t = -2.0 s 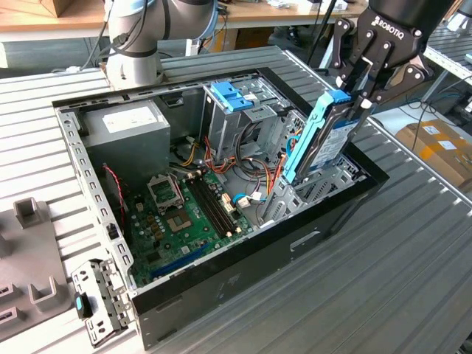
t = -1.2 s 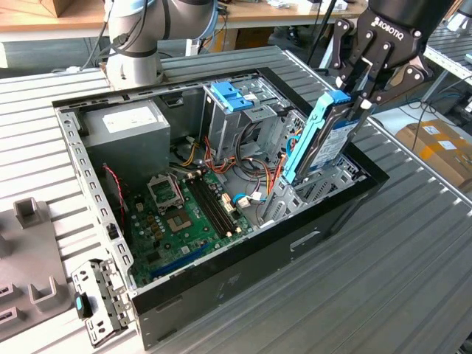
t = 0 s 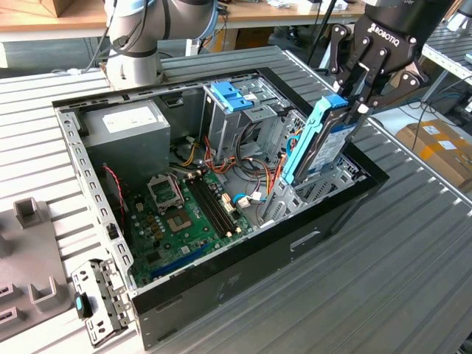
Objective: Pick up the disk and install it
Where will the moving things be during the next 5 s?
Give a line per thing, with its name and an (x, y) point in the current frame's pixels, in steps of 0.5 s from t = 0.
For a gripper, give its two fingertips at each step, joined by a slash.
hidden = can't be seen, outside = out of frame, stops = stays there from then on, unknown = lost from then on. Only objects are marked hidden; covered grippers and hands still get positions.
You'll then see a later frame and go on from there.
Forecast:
hard disk in blue caddy: (322, 142) (320, 146) (317, 151) (315, 155) (312, 158) (311, 161) (309, 164) (300, 181) (295, 192) stops
gripper: (338, 109)/(350, 120) (336, 112)/(348, 123) (332, 119)/(344, 130) (329, 125)/(340, 136) (326, 130)/(337, 141) (323, 135)/(334, 146) (322, 137)/(333, 148) (321, 136)/(335, 149) (318, 136)/(335, 153) (314, 143)/(330, 160) (309, 148)/(324, 165)

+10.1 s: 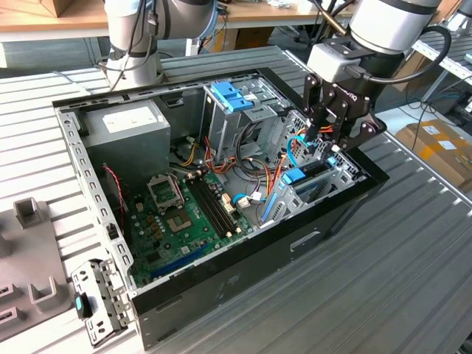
gripper: (311, 140)/(327, 155) (311, 139)/(327, 154) (311, 139)/(326, 154) (310, 140)/(325, 155) (312, 142)/(327, 157) (313, 142)/(328, 158) (316, 147)/(323, 154) stops

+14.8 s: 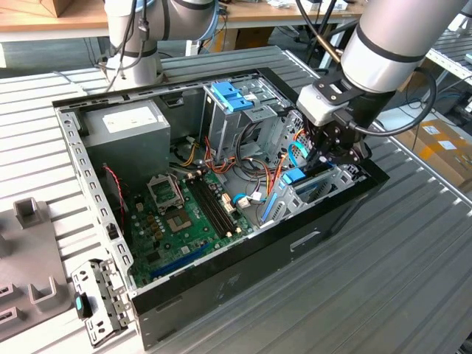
gripper: (314, 158)/(316, 161) (313, 160)/(315, 162) (313, 160)/(315, 162) (310, 157)/(318, 165) (308, 154)/(320, 168) (311, 149)/(323, 163) (312, 147)/(324, 162) (306, 150)/(318, 165) (306, 150)/(318, 165) (311, 148)/(323, 163) (317, 146)/(329, 160)

